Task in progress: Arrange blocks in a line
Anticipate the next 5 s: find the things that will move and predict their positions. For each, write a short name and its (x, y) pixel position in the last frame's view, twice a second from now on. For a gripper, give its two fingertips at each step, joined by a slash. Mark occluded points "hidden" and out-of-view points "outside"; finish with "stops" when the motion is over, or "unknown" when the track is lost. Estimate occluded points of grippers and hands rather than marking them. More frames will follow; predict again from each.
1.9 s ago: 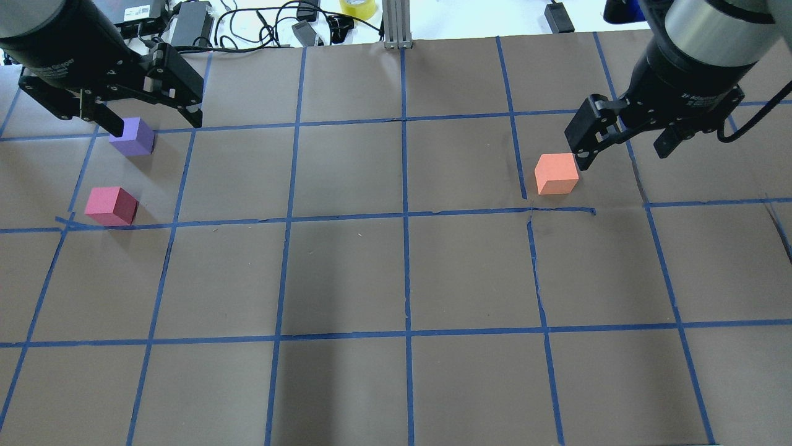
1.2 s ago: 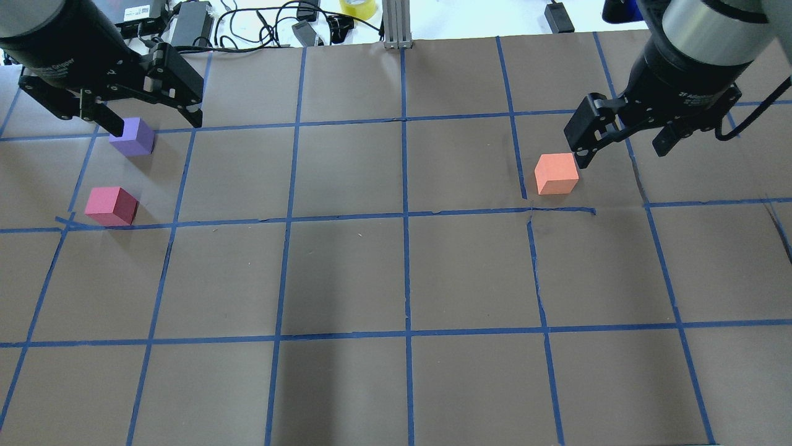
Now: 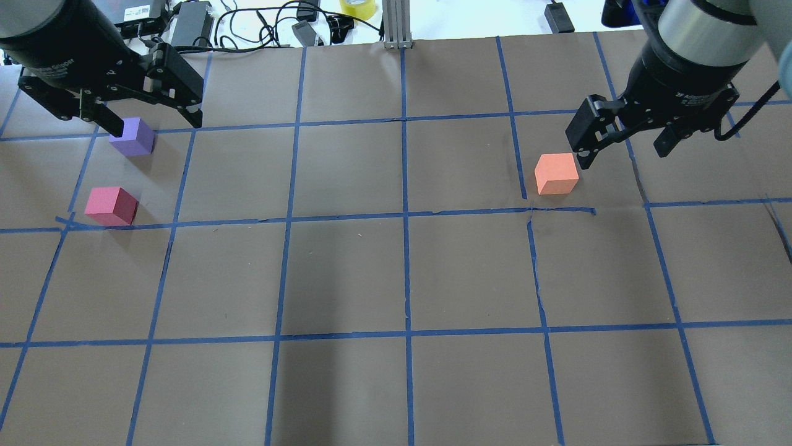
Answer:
robot's left gripper: (125, 131)/(197, 121) (130, 131)/(201, 122) (137, 135)/(206, 128) (146, 142)/(213, 137) (125, 143)/(195, 141) stops
robot's right gripper: (583, 162)/(655, 152) (580, 163)/(649, 154) (583, 159)/(650, 150) (574, 144)/(636, 136) (559, 138)/(614, 131) (551, 136)/(601, 125) (554, 137)/(601, 125) (542, 142)/(582, 129) (536, 153)/(576, 143) (536, 165)/(575, 159) (541, 173)/(568, 170)

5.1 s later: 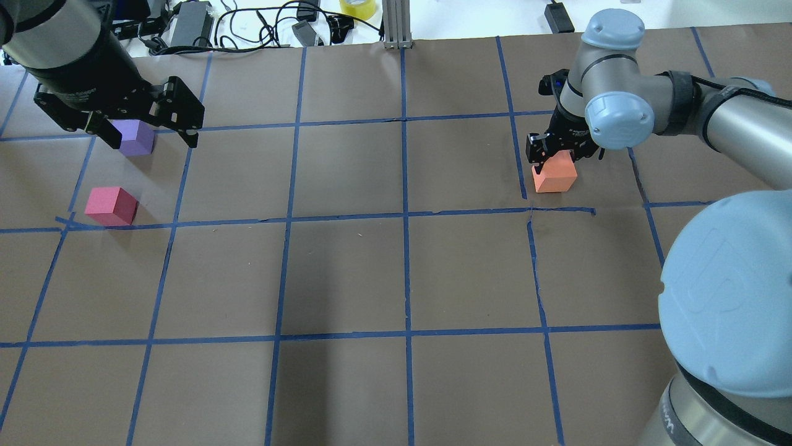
orange block: (554, 171) (498, 142) (432, 138) (402, 153) (387, 159) (379, 163) stops
robot's left gripper: (123, 143)/(192, 141) (123, 143)/(192, 141) (122, 143)/(192, 141) (123, 143)/(192, 141) (122, 143)/(192, 141) (121, 142)/(191, 141) (115, 138)/(186, 136) (119, 129)/(189, 127) (189, 112)/(248, 105) (284, 115)/(332, 102) (337, 134)/(380, 122)
robot's right gripper: (538, 169)/(564, 167) (483, 135)/(511, 137) (417, 136)/(444, 136) (383, 152)/(410, 151) (374, 157)/(399, 155) (365, 158)/(393, 156) (357, 141)/(399, 139) (407, 122)/(454, 118) (472, 111)/(524, 104) (510, 131)/(566, 123) (517, 138)/(577, 129)

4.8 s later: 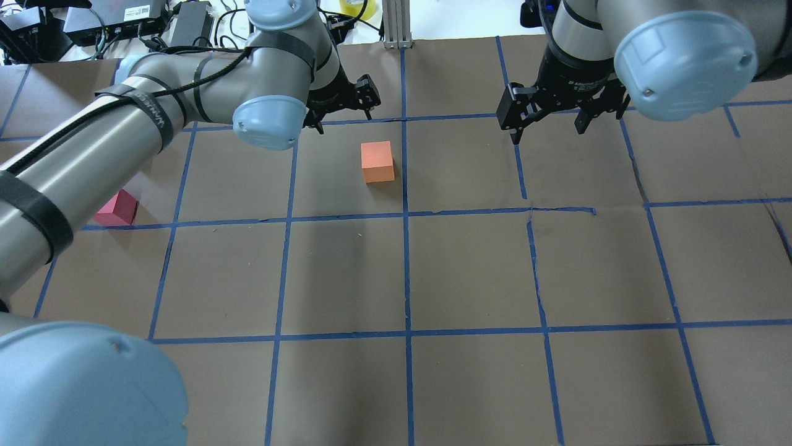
orange block: (377, 162) (377, 162) (377, 162) (377, 162) (377, 162) (360, 160) (303, 151) (245, 142) (188, 137) (132, 145) (112, 153)
robot's left gripper: (325, 128)/(368, 115) (355, 144)/(396, 138) (355, 146)/(396, 143) (357, 153)/(397, 149) (359, 160)/(399, 157) (362, 166)/(395, 163) (360, 157)/(385, 155) (276, 135)/(301, 131) (164, 145)/(191, 142) (103, 153)/(130, 151) (103, 156)/(129, 155)

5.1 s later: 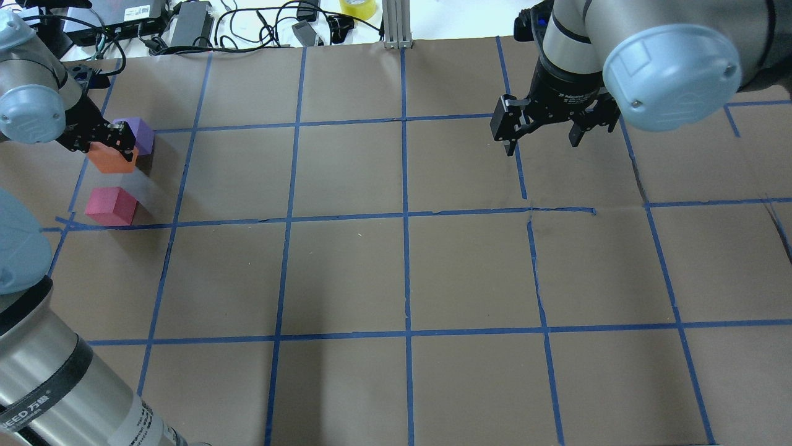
robot's left gripper: (103, 158)/(129, 157) (106, 163)/(131, 163) (112, 167)/(137, 166) (111, 168)/(135, 168) (114, 169)/(138, 168) (116, 170)/(139, 169) (115, 170)/(139, 169) (116, 170)/(139, 169) (117, 170)/(140, 170) (112, 172)/(142, 172) (100, 170)/(139, 170)

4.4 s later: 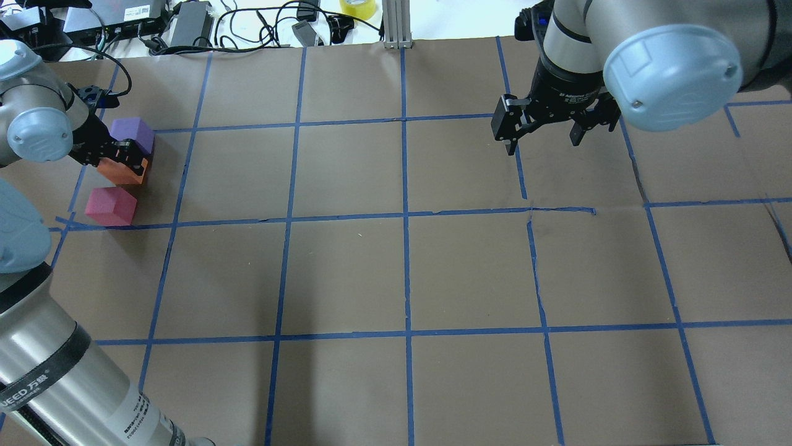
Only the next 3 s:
robot's left gripper: (114, 172)/(141, 172) (102, 170)/(140, 170) (75, 165)/(117, 163) (21, 153)/(74, 149) outside/(47, 129) (53, 125)/(127, 119) (125, 125)/(195, 117)

